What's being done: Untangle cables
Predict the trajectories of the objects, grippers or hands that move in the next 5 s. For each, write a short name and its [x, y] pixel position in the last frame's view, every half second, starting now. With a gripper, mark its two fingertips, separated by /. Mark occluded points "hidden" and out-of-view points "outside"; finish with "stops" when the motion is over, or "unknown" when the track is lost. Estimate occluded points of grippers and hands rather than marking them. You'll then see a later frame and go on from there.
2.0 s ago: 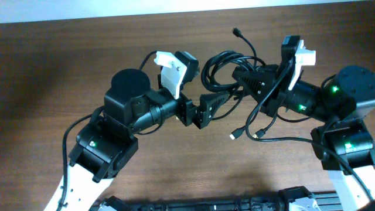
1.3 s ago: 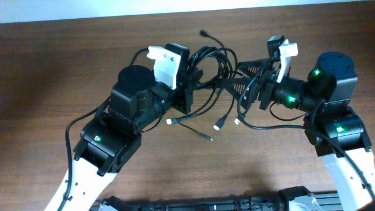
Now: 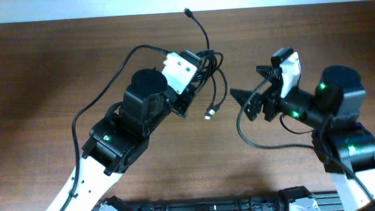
tangled black cable bundle: [206, 72] [228, 86] [245, 98] [243, 96] [241, 96] [241, 98] [241, 100] [241, 102] [236, 98] [230, 88] [227, 88]
robot's left gripper: [191, 68]/[192, 69] [225, 93]/[225, 95] [203, 63]/[225, 101] [189, 62]/[222, 82] [193, 62]/[223, 78] [200, 55]/[226, 69] [213, 53]/[241, 74] [226, 56]/[248, 87] [212, 55]/[233, 70] [216, 62]/[216, 62] [189, 56]/[189, 56]
robot's right gripper: [232, 91]/[255, 70] [235, 106]/[254, 79] [254, 82]/[254, 82] [248, 84]/[248, 84] [246, 84]/[247, 84] [241, 90]/[241, 89] [239, 96]/[239, 96] [236, 104]/[237, 103] [236, 98]/[236, 98] [240, 91]/[247, 84] [240, 93]/[262, 77]

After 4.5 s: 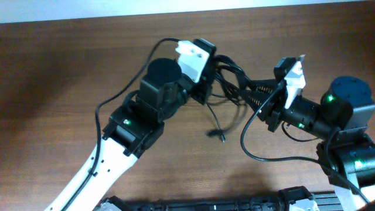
tangled black cable bundle: [230, 88] [227, 88] [224, 87] [221, 87] [239, 91] [237, 89] [204, 89] [211, 96] [218, 99] [225, 109] [226, 115]
robot's left gripper: [216, 62]/[216, 62] [189, 56]/[189, 56] [206, 65]/[206, 65] [213, 67]/[213, 67] [228, 90]/[228, 90] [206, 101]/[206, 101] [187, 88]/[187, 88] [192, 91]/[192, 91] [205, 93]/[205, 93] [190, 67]/[212, 103] [218, 94]/[218, 94]
robot's right gripper: [240, 91]/[247, 84] [240, 93]/[262, 77] [240, 87]/[263, 69] [238, 81]/[260, 64] [254, 65]/[277, 58] [261, 65]/[285, 60] [234, 84]/[254, 68] [233, 91]/[250, 70] [234, 93]/[235, 93] [233, 103]/[233, 103] [233, 110]/[233, 110]

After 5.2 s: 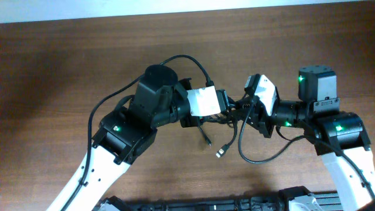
tangled black cable bundle: [225, 115] [213, 106] [202, 96] [186, 86] [167, 76] [192, 94] [207, 87] [202, 66] [217, 54] [230, 47] [232, 43]
robot's left gripper: [218, 94]/[218, 94] [219, 86]/[219, 86] [193, 65]/[193, 65] [160, 50]/[160, 50] [164, 54]/[164, 54] [185, 72]/[185, 72] [203, 59]/[203, 59] [181, 30]/[181, 30] [185, 16]/[185, 16] [213, 11]/[213, 11] [205, 6]/[205, 6]
robot's right gripper: [230, 112]/[233, 105] [232, 104]/[232, 104] [232, 104]/[233, 104] [233, 109]/[233, 108] [226, 111]/[237, 86] [223, 88]/[237, 63] [226, 99]/[232, 90] [227, 83]/[246, 79] [222, 68]/[235, 78] [231, 66]/[248, 78] [255, 75]/[277, 89]

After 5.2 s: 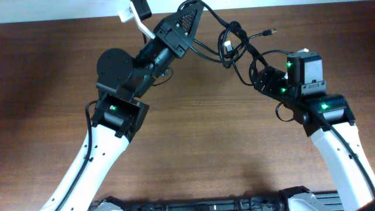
tangled black cable bundle: [230, 42] [205, 48] [202, 67] [215, 95] [220, 107] [219, 108] [217, 106] [224, 119] [236, 142] stops
robot's left gripper: [199, 5]/[199, 5] outside [218, 44]/[218, 44] [223, 70]/[223, 70] [224, 72]/[224, 72] [218, 81]/[218, 81] [217, 85]/[217, 85] [194, 52]/[214, 75] [196, 78]/[206, 116] [167, 70]/[189, 100] [139, 64]/[168, 85]
robot's right gripper: [261, 76]/[286, 87] [262, 90]/[289, 95] [247, 92]/[273, 88] [247, 98]/[270, 85] [235, 123]/[248, 98] [234, 122]/[246, 97] [233, 108]/[233, 108] [235, 103]/[235, 103] [241, 99]/[241, 99] [230, 128]/[239, 123] [227, 139]/[236, 134]

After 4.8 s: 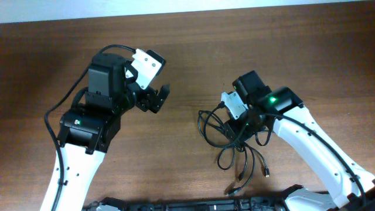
tangled black cable bundle: [233, 143] [233, 143] [233, 143] [233, 143] [233, 143] [233, 145] [230, 139] [219, 95] [205, 66] [195, 57] [198, 56]
robot's left gripper: [139, 64]/[168, 85] [140, 65]/[169, 85] [140, 63]/[169, 84] [131, 60]/[163, 77] [131, 60]/[163, 77] [131, 60]/[163, 77] [131, 60]/[163, 77] [148, 63]/[176, 83] [170, 65]/[192, 86] [179, 55]/[205, 76] [178, 51]/[205, 72]
robot's right gripper: [227, 136]/[237, 130] [226, 140]/[235, 135] [221, 124]/[229, 120] [216, 144]/[224, 137] [226, 142]/[230, 139] [229, 146]/[232, 144] [231, 146]/[231, 146] [230, 78]/[230, 78] [206, 55]/[206, 55] stops

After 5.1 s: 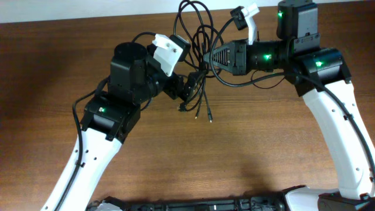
tangled black cable bundle: [199, 56] [203, 56] [199, 54] [195, 53] [194, 52] [192, 53] [193, 57] [184, 61] [176, 65] [174, 67] [196, 60]
robot's left gripper: [177, 51]/[205, 72] [170, 46]/[200, 66] [187, 55]/[192, 58] [165, 47]/[165, 47] [182, 50]/[182, 50] [169, 46]/[169, 46] [187, 52]/[187, 52] [191, 53]/[191, 53] [171, 61]/[171, 61] [155, 58]/[155, 58] [184, 50]/[184, 50]
robot's right gripper: [205, 58]/[205, 58] [202, 61]/[202, 61] [201, 64]/[201, 64] [205, 66]/[217, 64] [182, 88]/[190, 72] [183, 83]/[192, 68] [182, 75]/[192, 57] [192, 63]/[192, 63] [193, 59]/[193, 59] [205, 70]/[220, 54] [189, 77]/[203, 61]

